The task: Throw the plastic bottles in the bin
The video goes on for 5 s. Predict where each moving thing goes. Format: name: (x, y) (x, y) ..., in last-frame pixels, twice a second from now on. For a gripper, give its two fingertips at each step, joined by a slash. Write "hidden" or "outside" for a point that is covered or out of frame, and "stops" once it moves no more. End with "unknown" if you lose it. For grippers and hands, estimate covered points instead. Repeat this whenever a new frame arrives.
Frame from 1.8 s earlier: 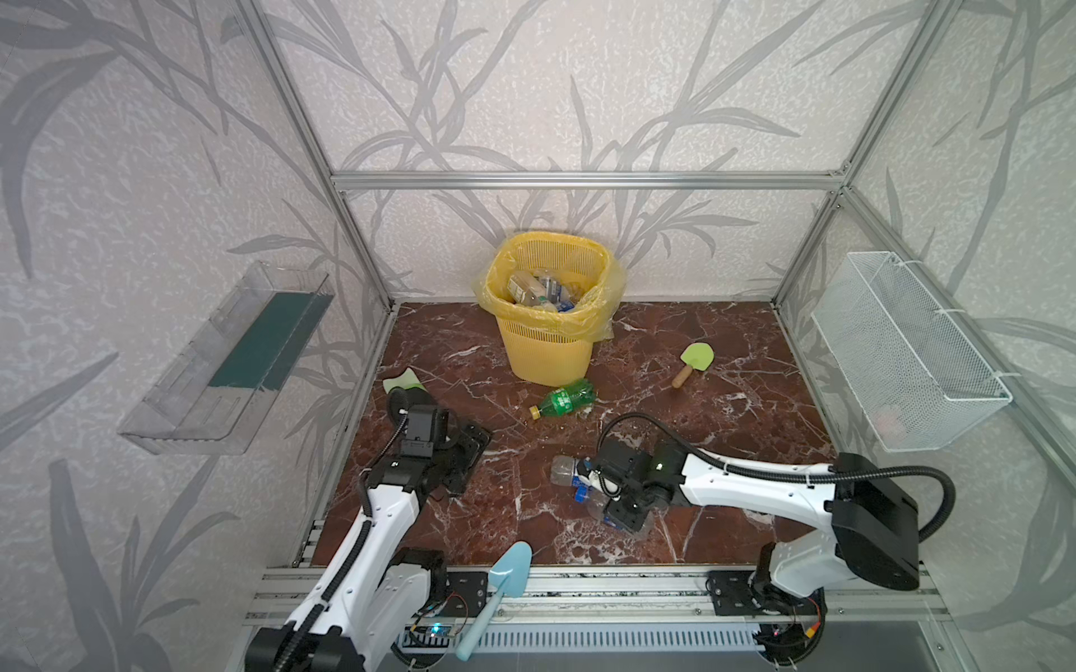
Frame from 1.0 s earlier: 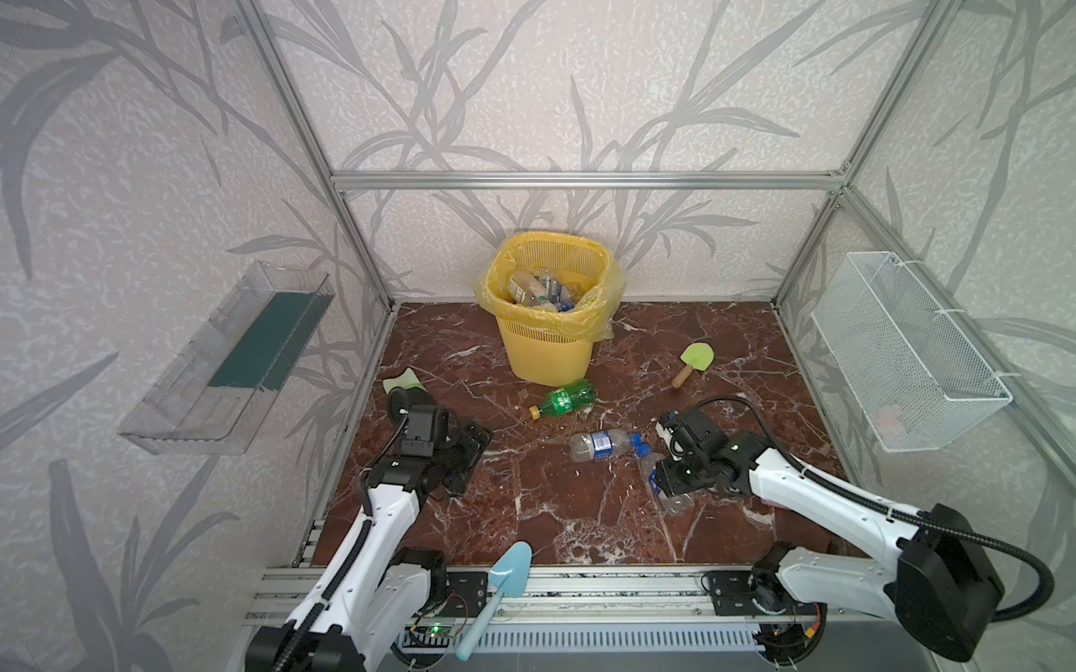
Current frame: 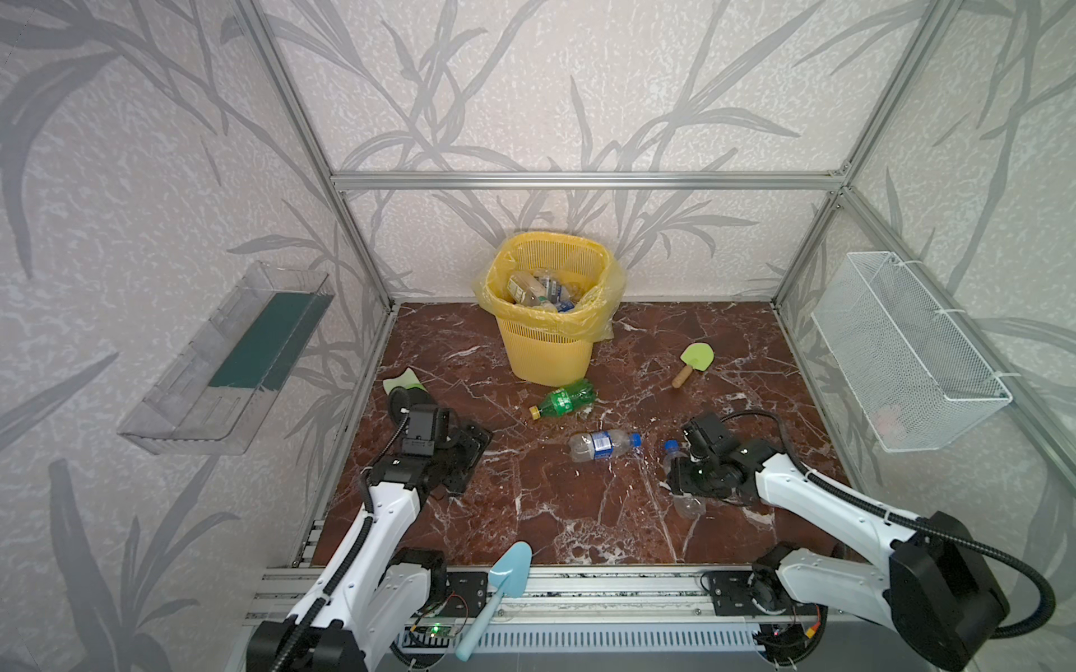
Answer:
clear bottle with blue cap: (681, 480) (684, 470) (671, 402) (563, 228) (572, 272) stops
clear bottle with blue cap: (604, 445) (604, 445) (604, 445) (604, 445) (604, 445) (604, 445) (604, 445) (602, 447) (632, 455) (669, 460) (647, 380)
right gripper: (667, 486)/(693, 475) (671, 474)/(696, 469) (674, 418)/(683, 391) (649, 321)/(625, 284) (683, 437)/(657, 403) (657, 464)/(631, 431) (620, 459)/(602, 422) (619, 460)/(602, 430) (647, 470)/(624, 445) (680, 477)/(653, 454) (668, 410)/(641, 380)

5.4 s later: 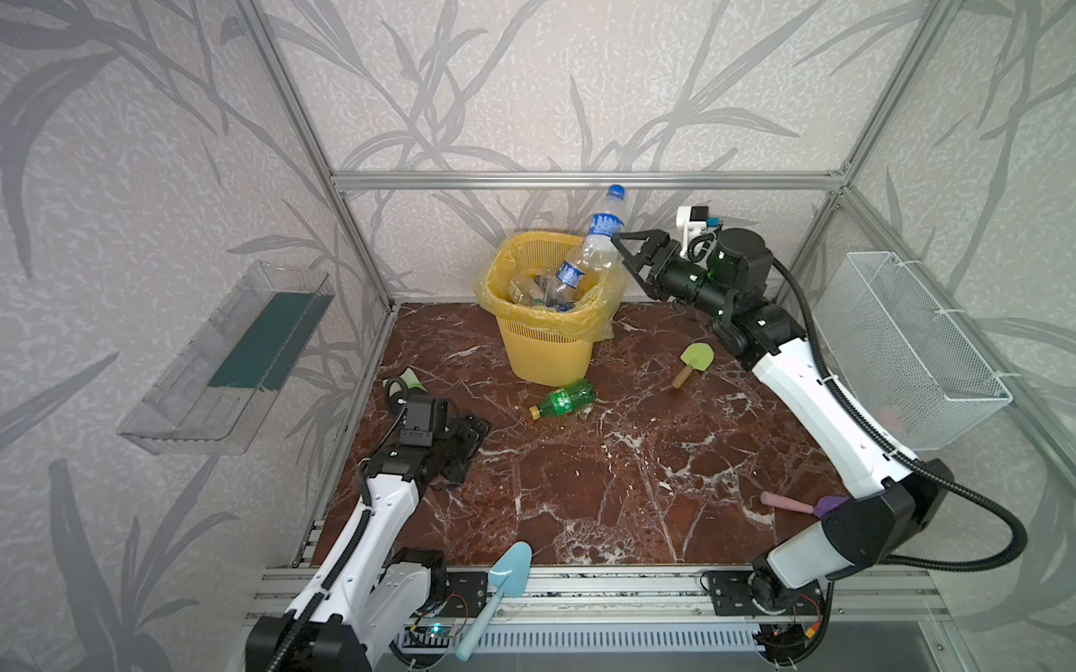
clear bottle with blue cap: (604, 228) (532, 258) (523, 272) stops
green bottle with yellow cap: (565, 400) (565, 400) (565, 400) (568, 400) (570, 400) (574, 402) (577, 406) (581, 414) (575, 427) (534, 473) (520, 485)
left gripper: (491, 423)/(459, 480) (491, 422)/(459, 480) (532, 385)/(540, 415) (578, 386)/(568, 426) (587, 387)/(574, 425) (592, 393)/(577, 429) (594, 400)/(583, 434) (586, 400)/(596, 422) (572, 415)/(590, 430) (524, 465)/(548, 471) (508, 481)/(533, 479)
right gripper: (642, 287)/(612, 237) (679, 422)/(647, 382) (690, 465)/(654, 430) (693, 460)/(657, 428) stops

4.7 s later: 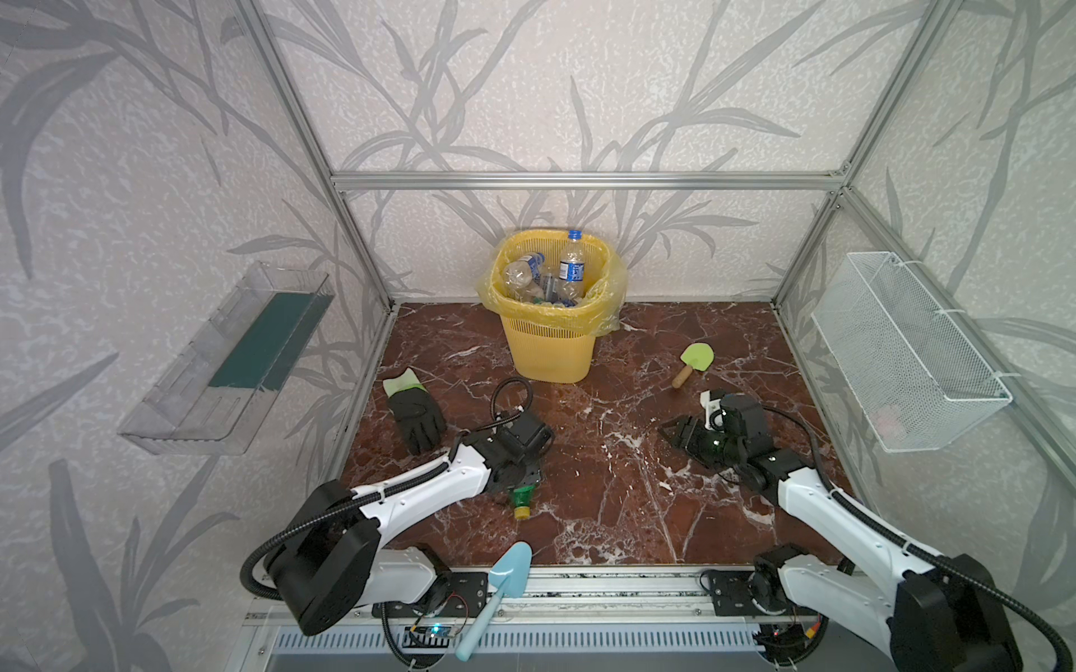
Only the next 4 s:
green bottle with yellow cap: (525, 484) (517, 486) (513, 460) (527, 363) (554, 292) (572, 299) stops
left gripper: (513, 477)/(538, 480) (503, 485)/(528, 477) (498, 464)/(521, 444) (503, 375)/(522, 371) (495, 327)/(513, 348) (470, 361)/(487, 380) (443, 375)/(453, 391) (405, 422)/(382, 442) (444, 399)/(442, 419)
right gripper: (693, 457)/(659, 428) (692, 456)/(658, 427) (690, 453)/(657, 424) (691, 446)/(659, 417) (692, 444)/(662, 415) (696, 440)/(671, 412) (712, 416)/(705, 388) (705, 434)/(700, 408) (698, 424)/(694, 398)

